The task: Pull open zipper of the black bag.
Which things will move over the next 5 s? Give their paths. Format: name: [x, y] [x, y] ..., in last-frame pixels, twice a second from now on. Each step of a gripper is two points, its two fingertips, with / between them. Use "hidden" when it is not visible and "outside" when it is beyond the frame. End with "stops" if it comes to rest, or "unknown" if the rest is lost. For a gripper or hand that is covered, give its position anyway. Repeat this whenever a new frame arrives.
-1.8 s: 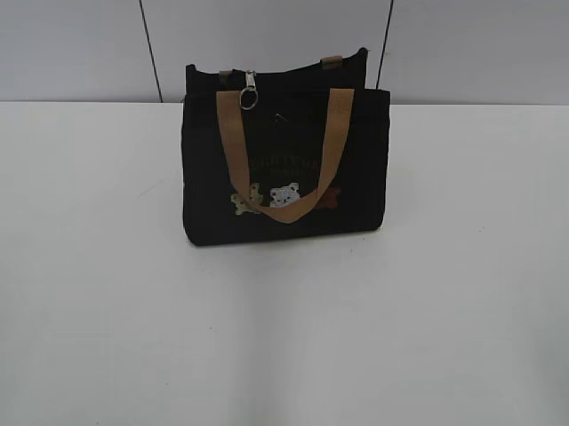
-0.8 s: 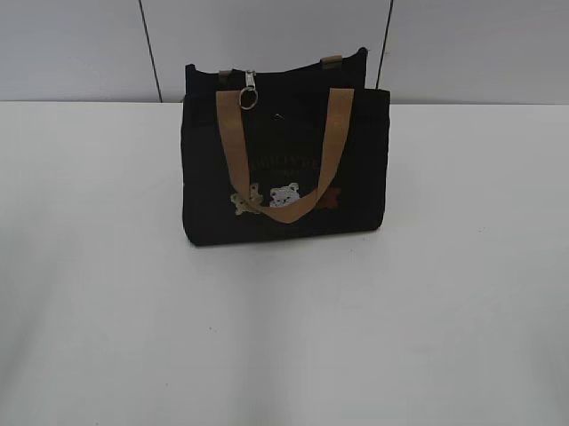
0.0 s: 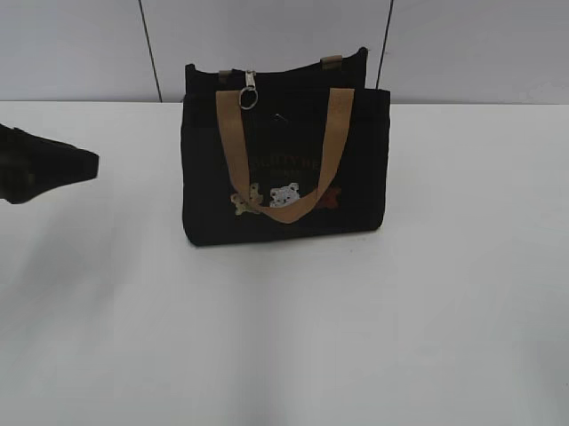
robot's left gripper: [68, 152]/[89, 161] [128, 140]/[147, 157] [186, 139]/[198, 154] [205, 149]/[210, 154] [207, 150]/[209, 152] stops
robot's right gripper: outside outside outside outside outside outside/[306, 6] [468, 182]/[506, 148] [296, 127]/[322, 90] [248, 102]/[274, 85] [245, 115]/[264, 105] [230, 112]/[249, 103]

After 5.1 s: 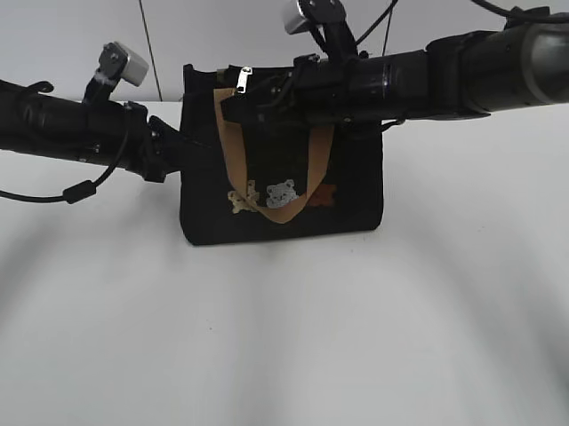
silver zipper pull with ring: [242, 86] [242, 86] [242, 86] [250, 85] [260, 90] [307, 69] [366, 72] hidden hidden hidden hidden
robot's left gripper: [209, 154]/[211, 155] [209, 153]/[211, 155] [209, 153]/[211, 155] [210, 153]/[211, 155] [211, 155]/[212, 156] [212, 154]/[213, 156] [212, 155]/[213, 157] [202, 155]/[215, 163] [163, 126]/[186, 136] [86, 143]/[117, 155] outside
robot's right gripper: [224, 111]/[243, 101] [231, 110]/[246, 103] [235, 108]/[246, 105] [252, 103]/[254, 102] [264, 111]/[264, 111] [324, 70]/[324, 70] [408, 61]/[408, 61] [375, 71]/[397, 67] [405, 89]/[434, 78] [428, 110]/[462, 95] [485, 156]/[525, 132]

